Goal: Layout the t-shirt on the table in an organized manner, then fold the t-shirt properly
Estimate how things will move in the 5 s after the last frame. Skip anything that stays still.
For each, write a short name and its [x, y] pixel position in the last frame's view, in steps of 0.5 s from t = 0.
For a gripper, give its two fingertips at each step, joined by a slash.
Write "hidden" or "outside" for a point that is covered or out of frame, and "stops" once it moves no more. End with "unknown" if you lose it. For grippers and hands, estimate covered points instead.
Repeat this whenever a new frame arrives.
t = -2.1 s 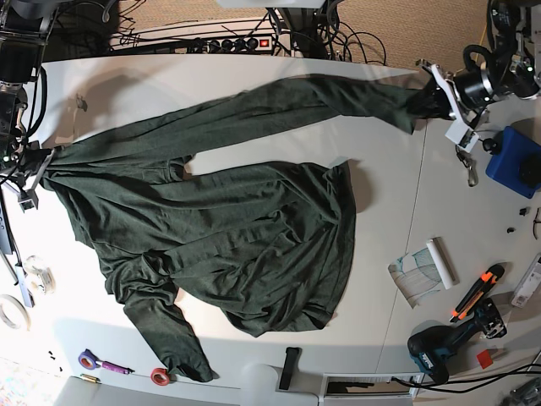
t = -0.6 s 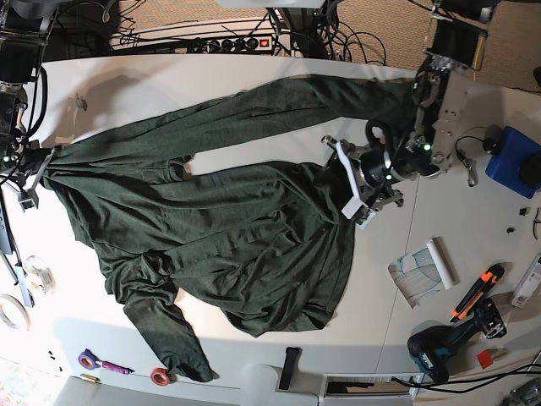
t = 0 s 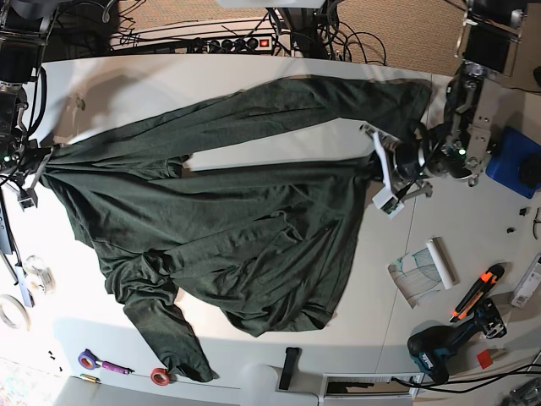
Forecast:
dark green long-sleeve shirt: [227, 210] [229, 203] [228, 199] [226, 197] [225, 196] [224, 196] [224, 196] [224, 196] [221, 196] [218, 196] [215, 195]
robot's left gripper: [359, 179]/[358, 178] [390, 183]/[389, 182] [426, 168]/[415, 160] [439, 224]/[429, 216] [484, 265]/[473, 258] [484, 266]/[473, 259] [471, 268]/[460, 262] [471, 266]/[460, 260] [471, 261]/[460, 256] [431, 253]/[421, 248] [341, 297]/[328, 291]
robot's right gripper: [37, 158]/[35, 158] [27, 152]/[25, 152] [26, 151]/[25, 152] [33, 149]/[17, 154] [25, 192]/[8, 196] [31, 199]/[13, 204] [82, 233]/[67, 232] [90, 226]/[76, 223] [84, 219]/[70, 216] [57, 203]/[56, 203] [57, 197]/[56, 197]

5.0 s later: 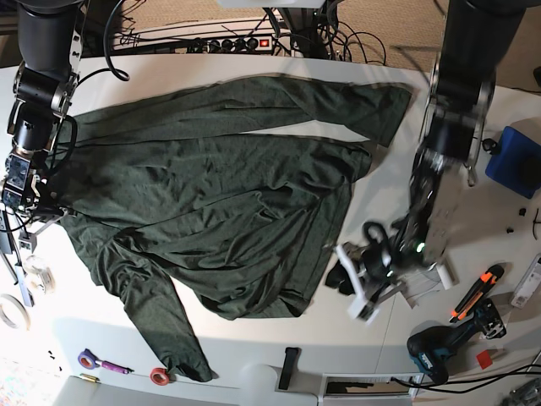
dark green long-sleeve shirt: [215, 195] [215, 195] [215, 195] [216, 195] [216, 194] [216, 194] [216, 194] [215, 182] [214, 175] stops
robot's left gripper: [341, 297]/[328, 291] [288, 278]/[269, 270] [264, 281]/[257, 278] [318, 292]/[317, 292] [342, 294]/[326, 290] [304, 297]/[289, 289] [292, 254]/[292, 254] [306, 201]/[306, 200] [315, 202]/[307, 194] [317, 270]/[306, 261] [286, 287]/[274, 281]
robot's right gripper: [57, 197]/[56, 197] [58, 197]/[56, 196] [58, 196]/[56, 196] [57, 197]/[56, 196] [57, 197]/[56, 197] [57, 197]/[56, 196] [58, 195]/[57, 195] [59, 180]/[58, 179] stops

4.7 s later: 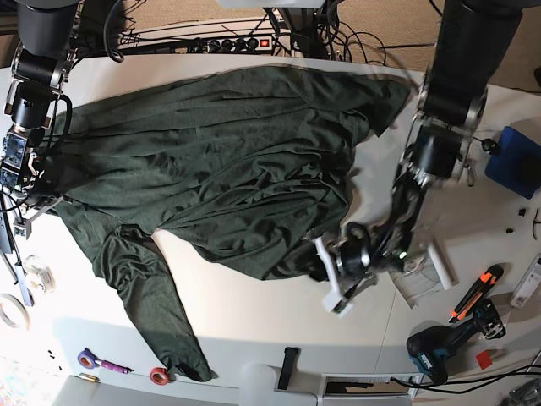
robot's left gripper: [312, 280]/[300, 272] [282, 278]/[270, 273] [279, 261]/[277, 260] [344, 287]/[343, 287] [373, 296]/[357, 292] [341, 242]/[329, 234] [317, 240]/[304, 232] [317, 251]/[305, 243] [316, 254]/[304, 246] [326, 261]/[312, 252] [321, 252]/[308, 243]

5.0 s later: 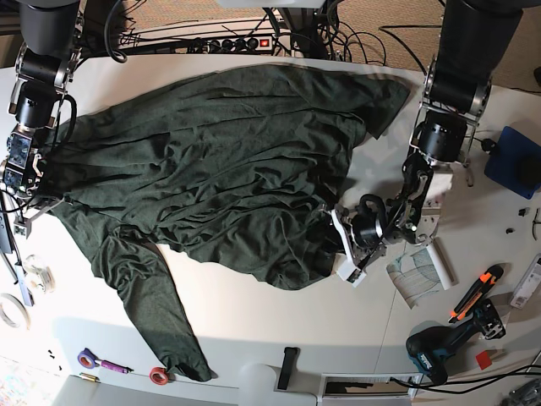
dark green long-sleeve shirt: [215, 176] [215, 177] [220, 180] [222, 184] [222, 187] [220, 182] stops
robot's left gripper: [321, 252]/[308, 243] [319, 252]/[318, 252] [357, 301]/[356, 300] [369, 328]/[368, 328] [348, 346]/[346, 345] [373, 348]/[351, 342] [362, 285]/[348, 280] [343, 246]/[330, 238] [334, 223]/[322, 216] [323, 234]/[310, 227] [341, 239]/[324, 227]
robot's right gripper: [63, 180]/[62, 179] [63, 180]/[62, 179] [63, 180]/[62, 179] [63, 180]/[62, 179] [63, 180]/[62, 179] [63, 180]/[62, 179] [61, 188]/[60, 188] [90, 188]/[89, 188] [33, 170]/[20, 166] [38, 194]/[28, 191] [104, 154]/[93, 155]

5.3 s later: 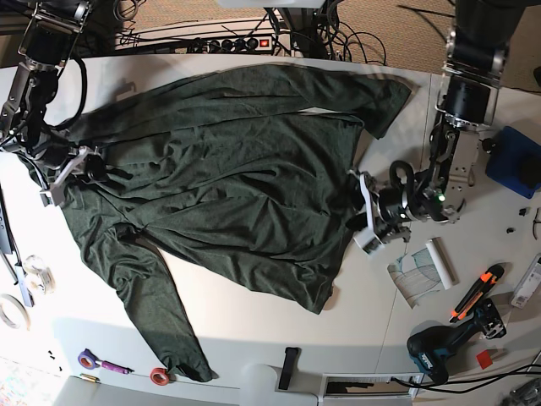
dark green long-sleeve shirt: [217, 183] [217, 183] [217, 184] [217, 188] [218, 194] [218, 197] [215, 196] [209, 195] stops
robot's left gripper: [347, 229]/[333, 213] [321, 228]/[311, 214] [314, 227]/[313, 226] [327, 303]/[326, 302] [342, 338]/[341, 337] [338, 336]/[337, 335] [328, 381]/[327, 379] [323, 390]/[322, 389] [353, 306]/[333, 288] [361, 213]/[343, 198] [358, 205]/[341, 191]
robot's right gripper: [107, 167]/[95, 169] [101, 161]/[89, 163] [101, 161]/[89, 163] [101, 161]/[89, 163] [100, 163]/[88, 164] [85, 170]/[71, 169] [86, 170]/[73, 168] [104, 178]/[91, 175] [105, 177]/[91, 175] [113, 178]/[99, 178] [155, 252]/[139, 256]

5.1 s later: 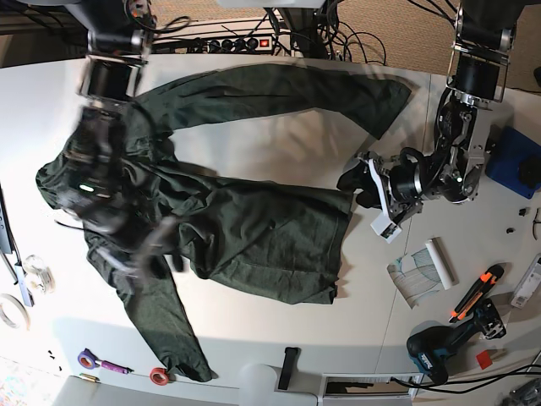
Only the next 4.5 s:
dark green long-sleeve shirt: [209, 195] [209, 195] [209, 195] [207, 197] [205, 199] [205, 200] [201, 202] [199, 204] [197, 205] [195, 206]
robot's left gripper: [356, 206]/[339, 192] [351, 199]/[334, 186] [351, 200]/[334, 187] [351, 201]/[334, 187] [352, 202]/[335, 189] [352, 202]/[335, 189] [352, 204]/[335, 190] [354, 208]/[336, 195] [350, 238]/[331, 224] [320, 278]/[300, 268]
robot's right gripper: [186, 259]/[170, 265] [282, 271]/[268, 282] [289, 257]/[273, 268] [267, 290]/[266, 291] [270, 288]/[269, 289] [270, 286]/[267, 288] [262, 299]/[260, 300] [264, 349]/[263, 350] [238, 390]/[236, 391] [206, 396]/[204, 396]

